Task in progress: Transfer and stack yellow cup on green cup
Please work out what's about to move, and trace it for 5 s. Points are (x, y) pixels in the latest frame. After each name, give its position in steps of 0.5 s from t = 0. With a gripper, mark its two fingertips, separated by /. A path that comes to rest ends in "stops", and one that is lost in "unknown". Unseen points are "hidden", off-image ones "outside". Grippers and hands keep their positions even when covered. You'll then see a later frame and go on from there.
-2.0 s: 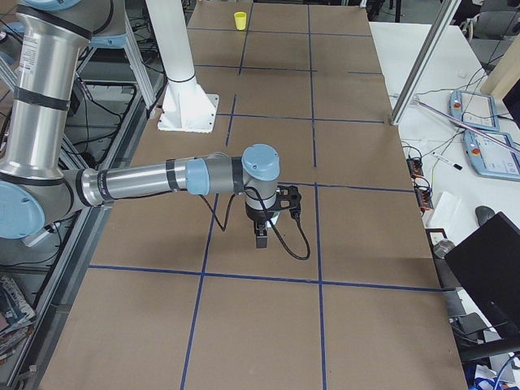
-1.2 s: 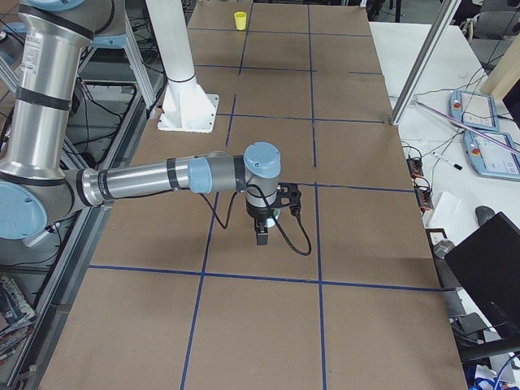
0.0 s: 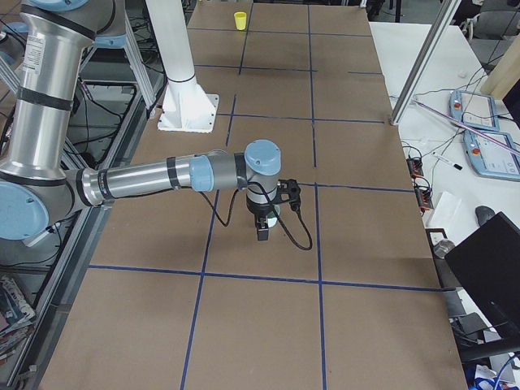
robot's left gripper: (275, 2)/(271, 8) (272, 10)/(271, 15) (270, 16)/(274, 24) (268, 21)/(276, 30) (260, 25)/(271, 33) (247, 20)/(260, 25) (242, 21)/(255, 23) (240, 26)/(253, 26) (237, 26)/(249, 25) (233, 24)/(245, 23) (231, 25)/(243, 23)
robot's right gripper: (257, 211)/(260, 236) (256, 207)/(260, 233) (255, 206)/(260, 231) (256, 204)/(262, 229) (257, 203)/(264, 228) (258, 201)/(265, 225) (258, 197)/(265, 222) (258, 196)/(266, 220) (259, 193)/(266, 217) stops

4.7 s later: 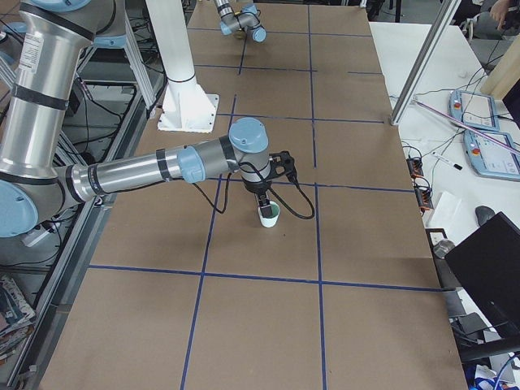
yellow cup: (240, 20) (240, 20) (250, 18) (260, 16) (274, 18) (295, 29) (317, 39) (326, 49) (318, 56) (305, 62) (294, 68)
robot's left gripper: (231, 24)/(243, 23) (231, 24)/(242, 23) (231, 20)/(239, 19) (242, 14)/(251, 15) (268, 16)/(277, 19) (296, 31)/(303, 36) (319, 46)/(322, 52) (330, 54)/(330, 61) (322, 63)/(318, 68) (308, 71)/(299, 75) (293, 80)/(282, 83)
robot's right gripper: (258, 190)/(266, 214) (258, 188)/(266, 212) (258, 188)/(266, 212) (257, 185)/(265, 209) (260, 179)/(268, 203) (264, 167)/(271, 191) (268, 151)/(273, 175) (274, 128)/(280, 150) (277, 104)/(281, 124) (281, 87)/(283, 106) (284, 73)/(283, 91)

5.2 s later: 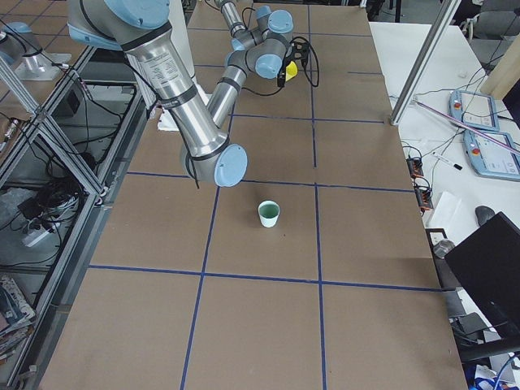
yellow cup: (289, 71) (283, 72) hidden hidden hidden hidden hidden hidden hidden (269, 80) (284, 90)
robot's left gripper: (292, 80)/(280, 82) (286, 80)/(275, 83) (280, 82)/(268, 84) (277, 81)/(264, 83) (274, 81)/(262, 83) (272, 79)/(259, 81) (271, 78)/(259, 80) (273, 77)/(256, 79) stops
robot's right gripper: (282, 67)/(281, 85) (273, 64)/(271, 82) (271, 65)/(269, 84) (269, 67)/(267, 85) (267, 67)/(265, 85) (266, 68)/(264, 86) (263, 72)/(262, 82) (263, 76)/(263, 77) (263, 77)/(263, 78) (266, 83)/(266, 84) (281, 93)/(280, 94)

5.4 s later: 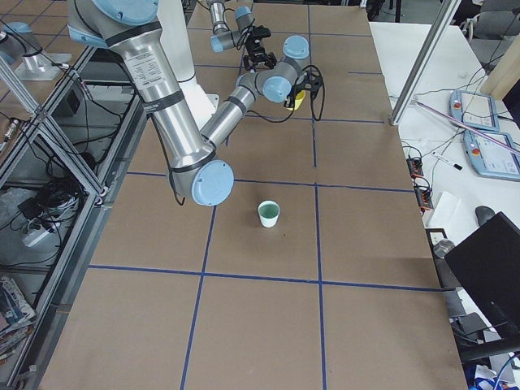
yellow cup: (296, 99) (291, 135) (286, 171) (281, 189) (276, 202) (272, 205) (270, 208) stops
robot's left gripper: (274, 77)/(257, 80) (272, 81)/(257, 82) (267, 84)/(254, 84) (266, 86)/(253, 86) (264, 88)/(252, 86) (263, 88)/(251, 87) (262, 88)/(250, 87) (262, 90)/(250, 90) (271, 90)/(263, 94) (289, 70)/(285, 78) (304, 41)/(298, 49)
robot's right gripper: (291, 110)/(291, 111) (292, 144)/(292, 145) (284, 177)/(284, 177) (278, 202)/(277, 203) (273, 209)/(272, 209) (267, 210)/(267, 210) (265, 210)/(264, 211) (268, 201)/(260, 216) (272, 182)/(262, 203) (275, 179)/(267, 202) (275, 189)/(270, 212)

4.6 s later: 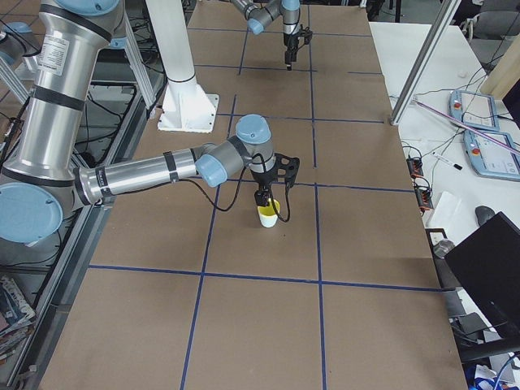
robot's left gripper: (291, 68)/(287, 75) (305, 36)/(299, 44) (303, 5)/(297, 11) outside outside outside stops
robot's right gripper: (275, 180)/(267, 203) (275, 190)/(270, 213) (277, 193)/(275, 217) (275, 195)/(274, 220) (275, 196)/(274, 220) (270, 202)/(267, 227) (260, 202)/(258, 227) (257, 200)/(256, 226) (257, 200)/(256, 225) (255, 207)/(254, 232) (251, 214)/(252, 241)

